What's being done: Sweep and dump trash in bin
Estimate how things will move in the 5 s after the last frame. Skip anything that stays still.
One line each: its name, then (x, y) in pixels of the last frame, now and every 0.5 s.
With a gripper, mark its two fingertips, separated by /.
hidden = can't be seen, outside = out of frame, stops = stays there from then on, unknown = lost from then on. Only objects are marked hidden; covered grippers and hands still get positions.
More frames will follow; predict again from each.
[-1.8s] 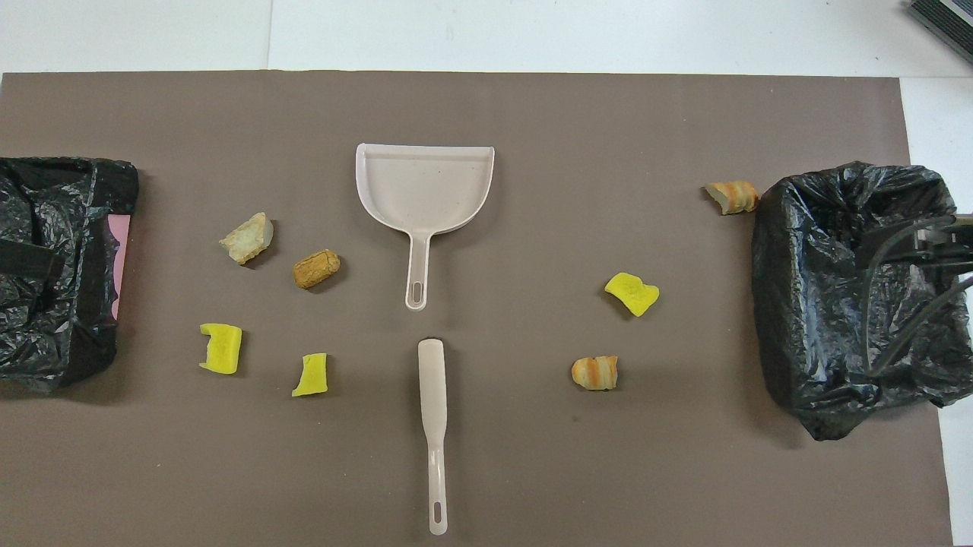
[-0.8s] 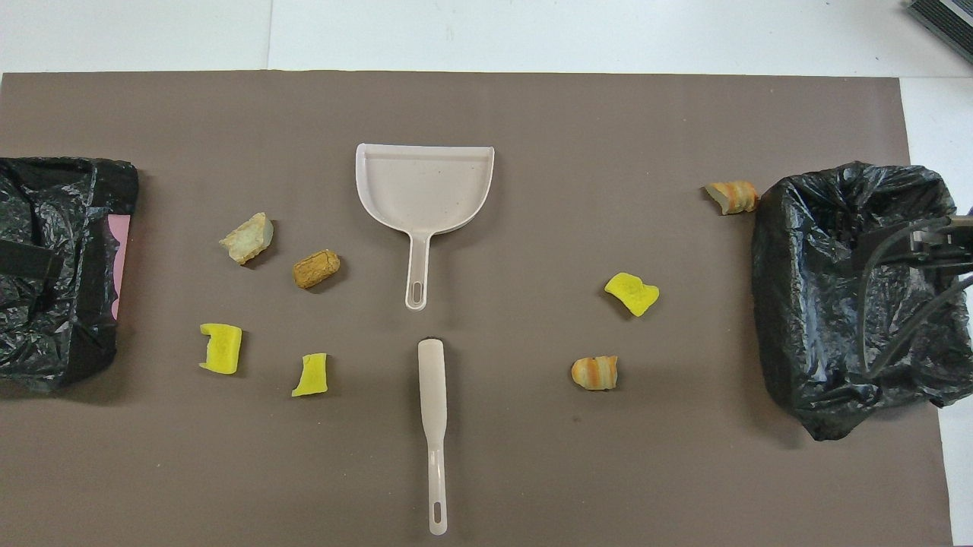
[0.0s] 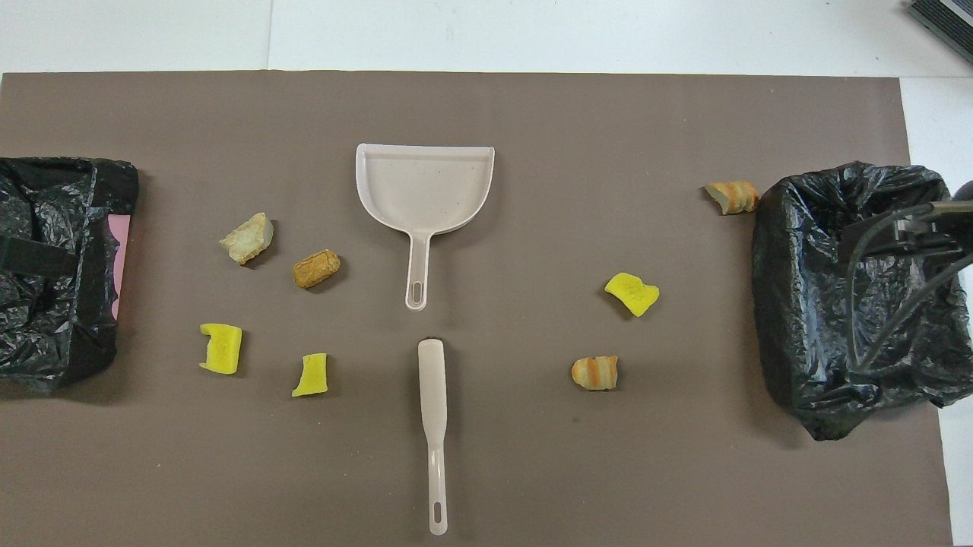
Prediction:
beige dustpan: (424, 201) (424, 201) (424, 201) (424, 201) (424, 201) (424, 201) (425, 199) (434, 187) (442, 181) (440, 242) (445, 300)
beige hand brush: (433, 428) (433, 428) (433, 428) (433, 428) (433, 428) (433, 428) (431, 428) (371, 409) (296, 382) (213, 331) (161, 263)
robot's left gripper: (63, 264)/outside (186, 294)/(105, 282) (321, 354)/(249, 350) (393, 417)/(327, 412) (450, 469)/(388, 465) (464, 471)/(408, 467) (443, 474)/(420, 472) (410, 484)/(394, 482) (298, 430)/(280, 429) (214, 376)/(195, 376) (160, 309)/(142, 308)
robot's right gripper: (929, 255)/(844, 253) (800, 218)/(725, 224) (673, 210)/(608, 217) (577, 221)/(517, 222) (469, 252)/(412, 244) (441, 260)/(397, 254) (429, 262)/(410, 260) (445, 238)/(425, 237) (488, 239)/(469, 247) (512, 265)/(502, 281) (523, 296)/(520, 314)

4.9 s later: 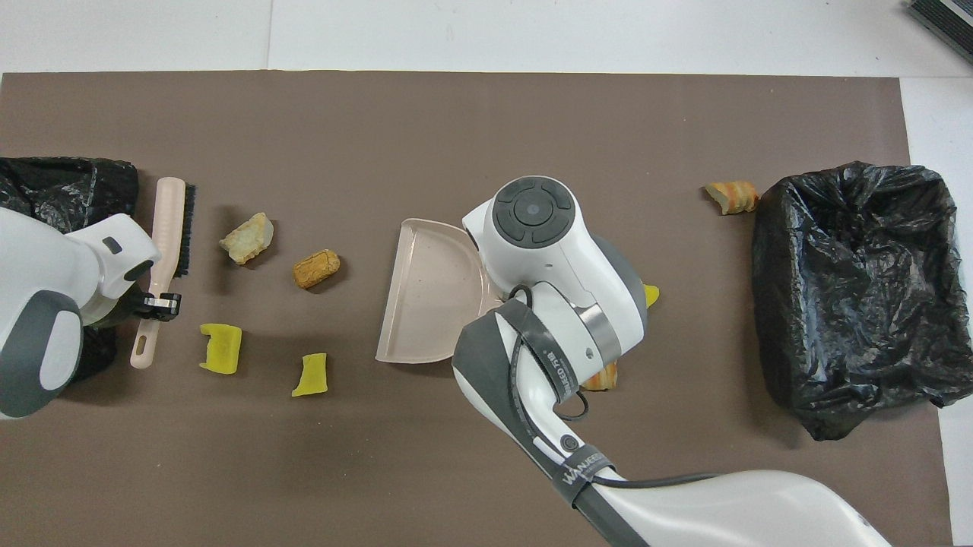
beige dustpan: (444, 296) (446, 315) (443, 320) (442, 321) (442, 322) (442, 322) (442, 325) (442, 331) (440, 335) stops
beige hand brush: (163, 266) (178, 265) (243, 286) (312, 317) (359, 349) (279, 359) (198, 379) (162, 411) (232, 411) (314, 401) (379, 396)
pale bread chunk: (248, 239) (248, 239) (298, 246) (363, 275) (420, 307) (423, 310) (423, 315) (423, 323) (421, 328) (420, 331) (439, 328)
brown bread roll: (316, 269) (316, 269) (334, 279) (380, 310) (429, 345) (432, 349) (434, 354) (437, 361) (437, 366) (436, 369) (448, 368)
large yellow sponge piece: (222, 348) (222, 348) (222, 348) (222, 348) (222, 348) hidden hidden (222, 348) (254, 335) (326, 323) (398, 319)
small yellow sponge piece: (312, 375) (312, 375) (312, 375) hidden hidden (312, 375) (312, 375) (312, 375) (312, 375) (346, 370) (403, 370)
robot's left gripper: (163, 313)/(145, 312) (173, 306)/(157, 304) (224, 325)/(209, 321) (301, 360)/(288, 353) (352, 392)/(338, 385) (272, 406)/(255, 404) (171, 418)/(151, 421) (166, 451)/(147, 458) (253, 454)/(237, 461) (336, 437)/(321, 441) (390, 441)/(375, 442)
robot's right gripper: (522, 292)/(518, 311) (521, 311)/(519, 330) (520, 313)/(517, 332) (520, 316)/(518, 334) stops

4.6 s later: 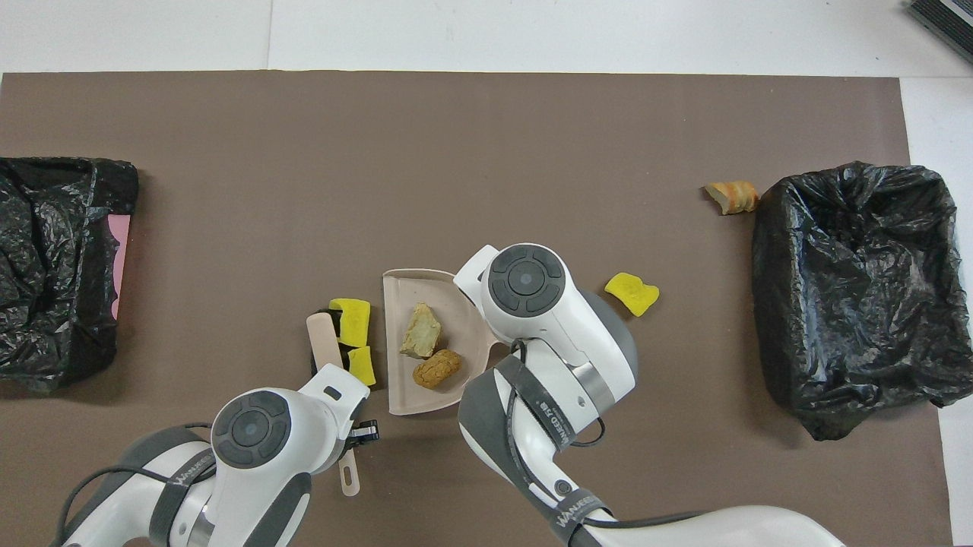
beige dustpan: (439, 339) (439, 339) (441, 339) (471, 314) (530, 282) (671, 255) (821, 251) (931, 277) (943, 285) (960, 294) (971, 299)
beige hand brush: (336, 398) (396, 395) (391, 398) (355, 394) (373, 428) (415, 479) (432, 501) stops
pale bread chunk: (420, 331) (446, 327) (455, 319) (485, 295) (547, 264) (680, 237) (829, 232) (948, 256) (929, 262) (897, 264) (886, 268)
brown bread roll: (436, 369) (453, 368) (458, 363) (487, 340) (548, 309) (681, 285) (830, 283) (949, 309) (920, 315) (872, 311) (833, 304)
large yellow sponge piece: (351, 321) (416, 318) (421, 316) (453, 292) (512, 258) (645, 231) (791, 226) (906, 251) (892, 255) (866, 257) (862, 261)
small yellow sponge piece: (360, 368) (419, 371) (424, 378) (448, 355) (509, 324) (641, 299) (788, 299) (906, 327) (872, 335) (859, 334) (864, 328)
robot's left gripper: (353, 438)/(338, 442) (408, 439)/(392, 440) (403, 441)/(387, 442) (363, 437)/(347, 439) (384, 470)/(367, 472) (429, 532)/(412, 533) outside (450, 545)/outside (468, 534)/(417, 539) (423, 419)/(360, 420) (316, 318)/(243, 313)
robot's right gripper: (519, 321)/(520, 339) (520, 322)/(521, 341) (521, 322)/(522, 341) (551, 304)/(551, 323) (617, 271)/(617, 290) (750, 240)/(751, 260) (919, 242)/(922, 263) outside outside outside outside

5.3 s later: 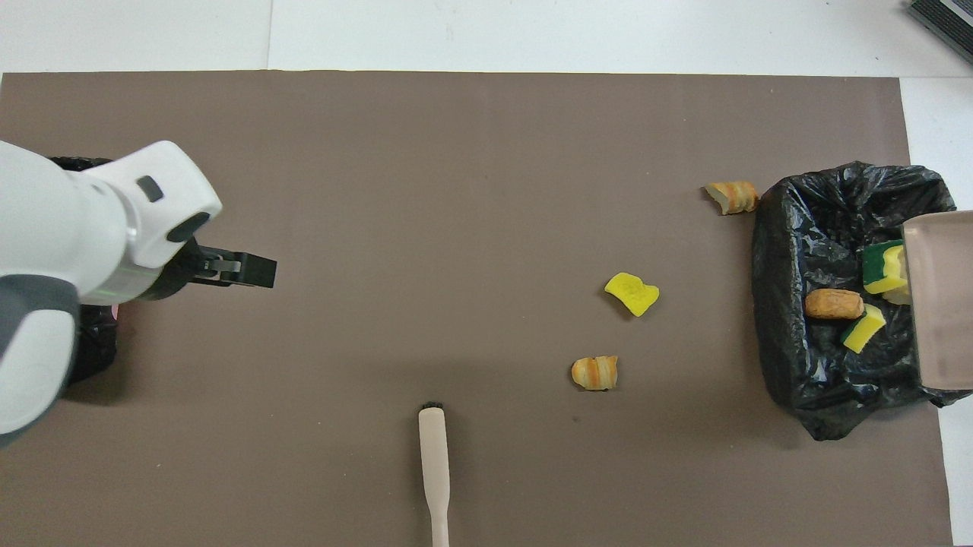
beige dustpan: (971, 298) (882, 284) (770, 270) (661, 263) (590, 251) (532, 246) (478, 241) (457, 238) stops
robot's left gripper: (257, 273)/(177, 266) (107, 270)/(17, 254) (74, 270)/outside (62, 271)/outside (53, 271)/outside (49, 271)/outside (60, 270)/outside (62, 261)/outside (112, 258)/(21, 237) (297, 252)/(223, 234) (418, 265)/(356, 256)
robot's right gripper: outside outside (873, 267)/(870, 290) (756, 295)/(747, 314) (657, 308)/(641, 321) (564, 314)/(546, 319) (486, 312)/(467, 311) (468, 326)/(422, 325) (500, 395)/(436, 395) (492, 476)/(429, 480) (476, 515)/(433, 519)

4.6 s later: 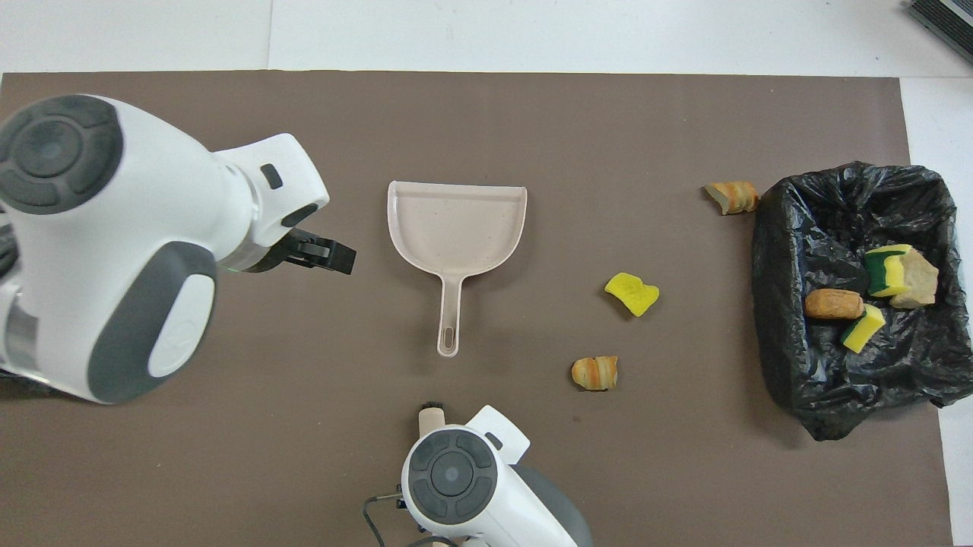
beige dustpan: (456, 239) (456, 239) (456, 239) (457, 237) (448, 228) (425, 220) (412, 244) (416, 281) (430, 311) (437, 320) (437, 321)
beige hand brush: (436, 495) (436, 495) (436, 495) (436, 495) (438, 496) (442, 496) (459, 462) (503, 390) (581, 314) (677, 262) (728, 249)
robot's left gripper: (342, 260)/(272, 243) (441, 269)/(381, 262) (472, 308)/(416, 300) (464, 317)/(431, 313) (440, 305)/(421, 301) (381, 297)/(364, 286) (339, 297)/(328, 280) (324, 315)/(318, 296) (337, 347)/(332, 328) (350, 353)/(346, 334) (350, 353)/(346, 334)
robot's right gripper: (488, 492)/(430, 496) (473, 519)/(432, 524) (463, 538)/(424, 542) (464, 542)/(430, 545) (463, 540)/(431, 543) (455, 540)/(438, 541) (459, 512)/(443, 512) (495, 437)/(478, 433) (579, 351)/(563, 347) (682, 301)/(666, 297) (731, 285)/(715, 281)

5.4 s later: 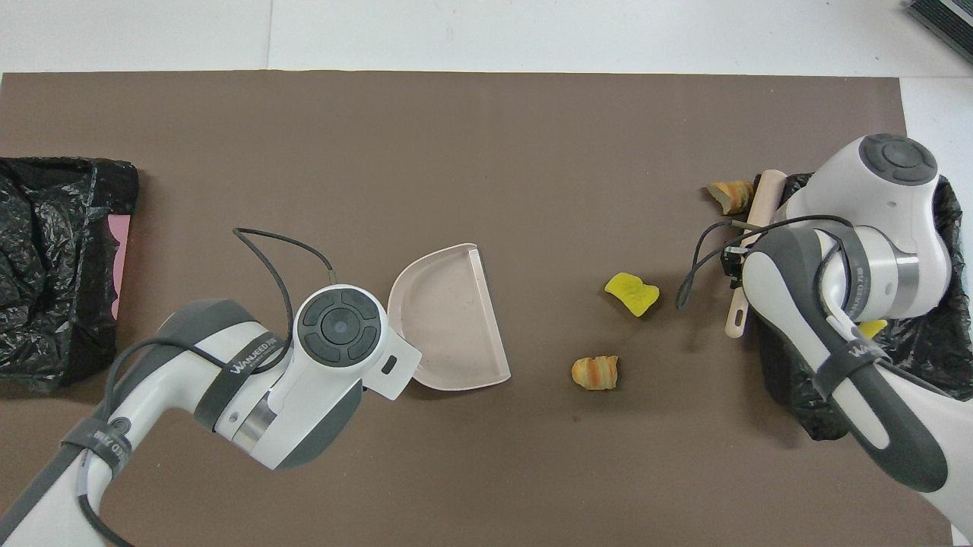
beige dustpan: (436, 321) (436, 321) (435, 322) (433, 324) (433, 324) (432, 325) (431, 328) (430, 338) stops
beige hand brush: (754, 249) (700, 258) (649, 283) (600, 303) (550, 331) (525, 356) (607, 373) (644, 403) (618, 417) (551, 410) (470, 398)
heart-shaped yellow sponge piece: (632, 293) (632, 293) (606, 297) (559, 305) (502, 337) (464, 366) (463, 369) (460, 379) (459, 382) (457, 383) (433, 386)
striped croissant piece: (731, 196) (677, 200) (609, 233) (545, 264) (489, 297) (450, 325) (450, 328) (448, 338) (448, 341) (447, 342) (418, 333)
striped croissant piece: (594, 372) (594, 372) (594, 372) (594, 372) hidden hidden (594, 372) (594, 372) (580, 370) (525, 363) (444, 354)
robot's left gripper: (350, 354)/(346, 335) (349, 354)/(345, 335) (347, 356)/(343, 337) (347, 357)/(342, 338) (346, 357)/(342, 338) (345, 359)/(341, 340) (345, 359)/(341, 341) (342, 371)/(338, 352) stops
robot's right gripper: (747, 287)/(732, 282) (704, 296)/(688, 295) (691, 317)/(677, 323) (625, 337)/(613, 344) (546, 394)/(533, 402) (552, 397)/(539, 404) (633, 404)/(617, 408) (656, 444)/(639, 441) (616, 462)/(601, 457) (556, 452)/(540, 449) (485, 439)/(469, 439)

